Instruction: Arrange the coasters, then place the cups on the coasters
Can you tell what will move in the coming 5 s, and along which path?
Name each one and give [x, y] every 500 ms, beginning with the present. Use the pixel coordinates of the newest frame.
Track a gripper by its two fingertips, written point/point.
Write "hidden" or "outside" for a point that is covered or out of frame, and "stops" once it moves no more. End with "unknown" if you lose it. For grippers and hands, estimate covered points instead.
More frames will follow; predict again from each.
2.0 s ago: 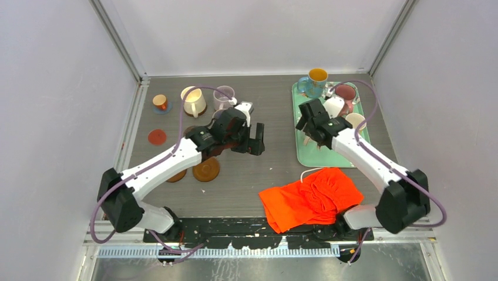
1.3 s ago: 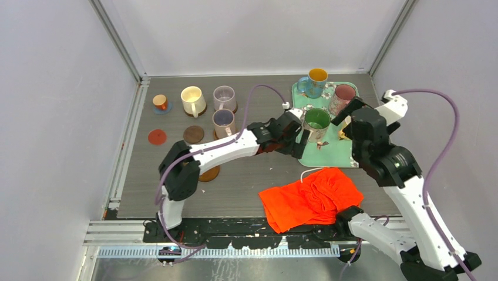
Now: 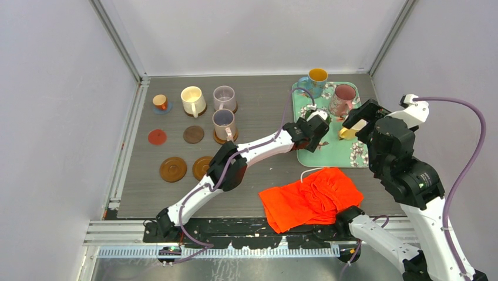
floral mug with green interior: [317, 125] [317, 125] [319, 125] [319, 125] [319, 125] [319, 125] [306, 112] [265, 94] [223, 92] [185, 102] [185, 114]
robot's left gripper: [300, 138]/[312, 145] [303, 140]/[311, 144] [308, 140]/[310, 141] [305, 141]/[307, 142] [303, 140]/[305, 142] [304, 137]/[306, 139] [293, 126]/[295, 127] [258, 111]/[260, 112] [217, 109]/[220, 109] [188, 121]/[190, 120] [187, 132]/[190, 131]
robot's right gripper: [352, 111]/[377, 125] [350, 111]/[376, 125] [350, 111]/[376, 125] [349, 111]/[374, 125] [348, 111]/[374, 125] [346, 111]/[372, 125] [344, 111]/[370, 125] [337, 110]/[362, 122] [330, 109]/[355, 120] [327, 109]/[352, 120] [326, 109]/[350, 120]

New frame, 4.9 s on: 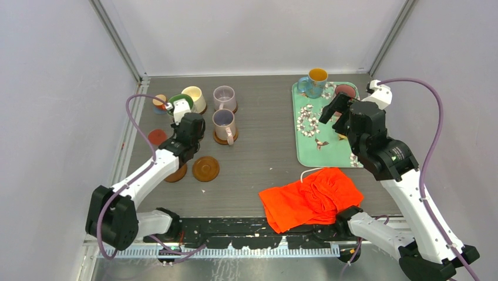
floral mug with green interior: [184, 113] [188, 119] [186, 122] [186, 123] [187, 124] [187, 124] [188, 125] [189, 126] stops
robot's left gripper: [187, 131]/[189, 130] [190, 135]/[193, 134] [191, 138]/[193, 137] [192, 140]/[194, 139] [193, 142]/[195, 141] [193, 142]/[195, 141] [195, 142]/[197, 141] [196, 142]/[198, 141] [194, 140]/[197, 140] [195, 144]/[197, 143] [195, 146]/[197, 145]

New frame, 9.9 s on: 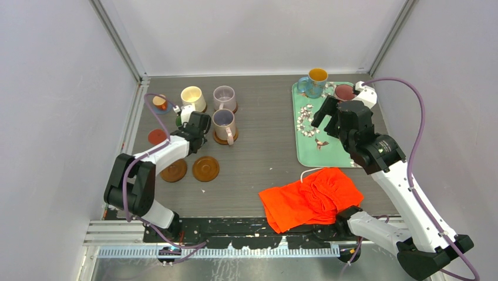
robot's left gripper: [193, 140]/[196, 139] [191, 139]/[197, 137] [188, 137]/[198, 133] [181, 138]/[197, 131] [183, 129]/[205, 122] [217, 129]/[238, 129] [228, 135]/[248, 137] stops
robot's right gripper: [317, 115]/[341, 125] [317, 115]/[341, 125] [317, 115]/[341, 125] [314, 116]/[338, 125] [312, 117]/[336, 126] [327, 114]/[350, 127] [339, 124]/[356, 140] [337, 130]/[349, 141] [340, 132]/[346, 137] [343, 133]/[346, 135] [324, 133]/[327, 135]

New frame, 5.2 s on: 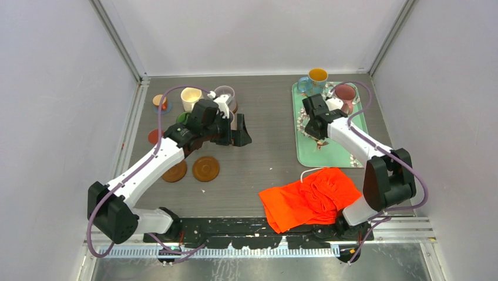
small yellow cup: hidden hidden [314, 125] [314, 125] [314, 125] [314, 125] [314, 125] [314, 125] [309, 126] [288, 107] [244, 98]
robot's left gripper: [232, 138]/[251, 140] [233, 139]/[252, 142] [241, 142]/[261, 146] [268, 139]/[288, 146] [295, 133]/[312, 141] [303, 135]/[310, 140] [305, 134]/[311, 137] [307, 135]/[308, 136] [299, 137]/[301, 138] [284, 119]/[286, 120] [245, 113]/[247, 114]
robot's right gripper: [313, 132]/[316, 134] [304, 132]/[309, 135] [300, 126]/[316, 136] [332, 111]/[354, 126] [355, 110]/[378, 127] [360, 110]/[383, 127] [359, 110]/[383, 127] [359, 110]/[383, 127] [358, 110]/[381, 126] [344, 110]/[368, 124] [336, 112]/[360, 125]

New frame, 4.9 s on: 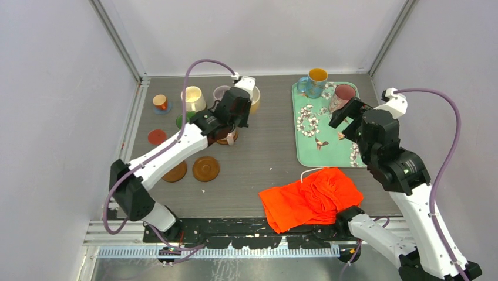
small yellow cup: [249, 99] [216, 93] hidden hidden hidden hidden hidden hidden hidden [156, 130] [156, 130]
robot's left gripper: [244, 113]/[246, 114] [205, 109]/[207, 109] [173, 118]/[175, 118] [161, 121]/[163, 120] [155, 133]/[157, 132] [157, 136]/[158, 135] [157, 138]/[159, 137] [158, 139]/[159, 138] [156, 140]/[161, 137] [151, 142]/[164, 132] [146, 138]/[164, 125]
robot's right gripper: [336, 113]/[359, 125] [331, 113]/[355, 125] [326, 114]/[350, 124] [324, 114]/[348, 124] [321, 115]/[346, 123] [320, 115]/[345, 123] [320, 115]/[345, 123] [320, 115]/[345, 123] [319, 116]/[345, 124] stops

